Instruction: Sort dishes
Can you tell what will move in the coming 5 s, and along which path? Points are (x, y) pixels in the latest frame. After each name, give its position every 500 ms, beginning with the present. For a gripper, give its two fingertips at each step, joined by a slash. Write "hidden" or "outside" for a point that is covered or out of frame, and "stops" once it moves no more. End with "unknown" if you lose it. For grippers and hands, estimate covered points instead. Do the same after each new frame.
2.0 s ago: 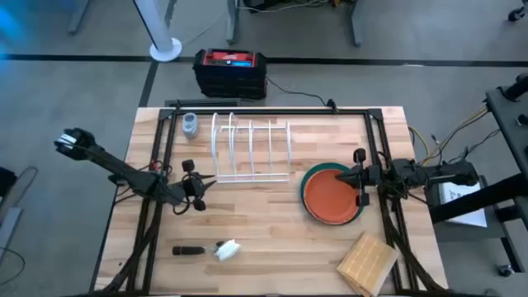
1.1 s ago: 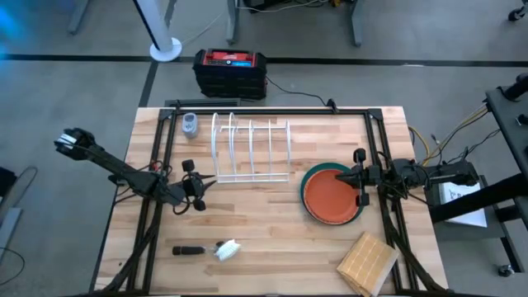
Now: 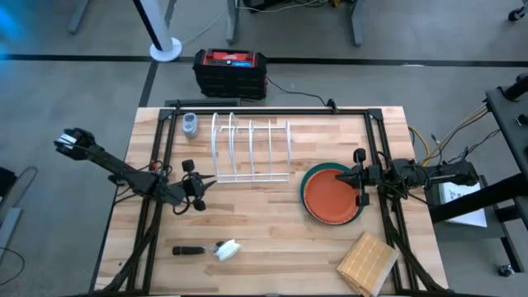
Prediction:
robot's left gripper: (215, 177)/(216, 181) (215, 177)/(216, 181) (215, 177)/(216, 181) (215, 177)/(216, 181) (215, 177)/(216, 181) (219, 178)/(220, 182) (222, 188)/(222, 193) (218, 176)/(219, 181) (223, 171)/(223, 178) (239, 188)/(239, 194) (254, 195)/(256, 200)
robot's right gripper: (335, 177)/(335, 176) (335, 177)/(335, 176) (335, 177)/(335, 176) (335, 177)/(335, 176) (335, 177)/(335, 176) (336, 176)/(336, 175) (338, 174)/(338, 173) (340, 172)/(339, 171) (343, 154)/(343, 154) (341, 160)/(341, 159) (348, 167)/(348, 167)

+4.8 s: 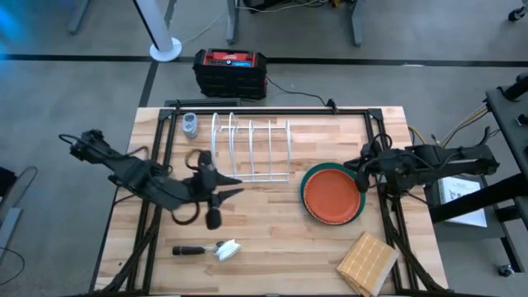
robot's left gripper: (245, 187)/(246, 192) (266, 191)/(269, 195) (292, 196)/(294, 200) (293, 190)/(296, 193) (294, 190)/(297, 192) (298, 192)/(300, 195) (298, 189)/(301, 192) (300, 192)/(303, 194) (302, 194)/(305, 196) stops
robot's right gripper: (344, 166)/(344, 165) (356, 171)/(356, 170) (357, 180)/(357, 180) (359, 185)/(359, 185) (361, 185)/(361, 185) (361, 185)/(361, 185) (357, 186)/(357, 186) stops

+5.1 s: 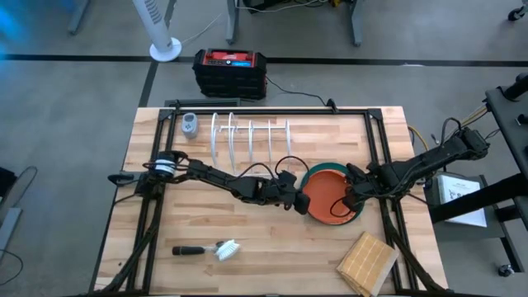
orange plate: (332, 196) (332, 196) (332, 196) (329, 193) (326, 194) (312, 189) (306, 196) stops
robot's left gripper: (303, 193)/(308, 196) (306, 190)/(312, 194) (307, 188)/(309, 190) (305, 180)/(306, 180) (304, 173)/(304, 173) (290, 166)/(290, 166) (285, 178)/(285, 178) (286, 179)/(286, 179) (286, 182)/(287, 184) (275, 184)/(283, 190) (270, 196)/(278, 204)
robot's right gripper: (353, 188)/(353, 188) (353, 189)/(353, 189) (354, 188)/(354, 188) (353, 187)/(353, 187) (361, 182)/(361, 182) (354, 171)/(354, 171) (337, 183)/(337, 178) (328, 194)/(329, 181) (322, 182)/(322, 181) stops

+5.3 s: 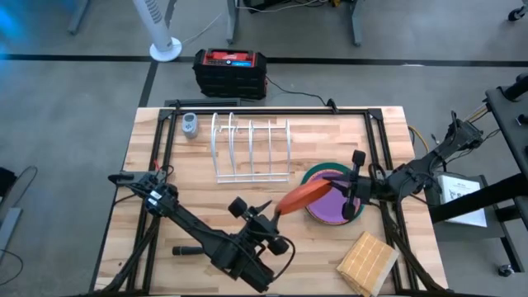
orange plate: (304, 196) (301, 206) (296, 197) (300, 195) (308, 196) (309, 196) (308, 191) (309, 191) (304, 185) (293, 187) (283, 180)
robot's left gripper: (272, 200)/(280, 208) (279, 204)/(286, 213) (265, 193)/(269, 201) (244, 187)/(249, 198) (243, 191)/(245, 196) (266, 199)/(266, 199) (271, 199)/(272, 202) (278, 198)/(281, 210) (275, 193)/(279, 205) (277, 191)/(280, 201) (269, 180)/(270, 181)
robot's right gripper: (323, 181)/(323, 181) (321, 190)/(321, 189) (322, 184)/(322, 184) (326, 173)/(326, 173) (326, 173)/(326, 173) (328, 173)/(328, 173) (328, 168)/(328, 168) (325, 166)/(325, 166) (325, 166)/(325, 166) (312, 172)/(312, 172) (310, 166)/(311, 163)

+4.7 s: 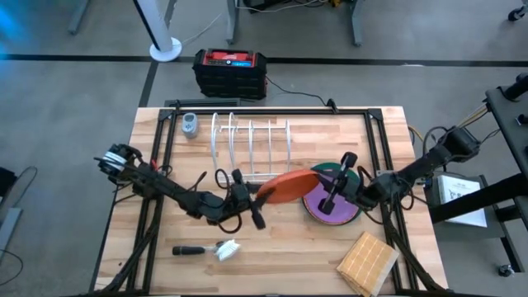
orange plate: (288, 186) (280, 175) (273, 151) (274, 125) (271, 128) (275, 129) (280, 131) stops
robot's left gripper: (272, 183)/(273, 185) (264, 171)/(265, 172) (258, 149)/(259, 149) (261, 129)/(262, 129) (258, 133)/(259, 133) (263, 135)/(264, 135) (270, 136)/(272, 136) stops
robot's right gripper: (309, 170)/(309, 170) (316, 156)/(320, 151) (327, 153)/(336, 147) (332, 166)/(339, 159) (332, 166)/(339, 159) (332, 166)/(339, 159) (331, 167)/(339, 160) (328, 168)/(333, 164) (312, 163)/(312, 163) (300, 157)/(300, 157) (295, 151)/(295, 151)

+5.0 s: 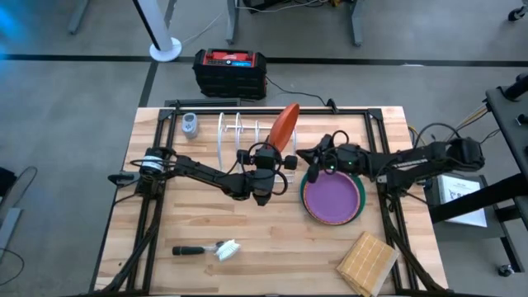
orange plate: (281, 131) (281, 132) (282, 134) (281, 135) (284, 137) (284, 139) (284, 142) (284, 144) (285, 145) stops
robot's left gripper: (270, 137)/(272, 137) (270, 138)/(272, 138) (271, 139)/(272, 140) (271, 141)/(272, 142) (272, 143)/(273, 143) (272, 144)/(273, 144) (273, 148)/(274, 149) (274, 150)/(275, 150) (275, 151)/(276, 151) stops
robot's right gripper: (295, 151)/(295, 151) (293, 150)/(293, 150) (294, 148)/(294, 148) (294, 149)/(294, 149) (295, 152)/(295, 152) (311, 144)/(311, 144) (313, 124)/(313, 124) (300, 115)/(300, 115) stops

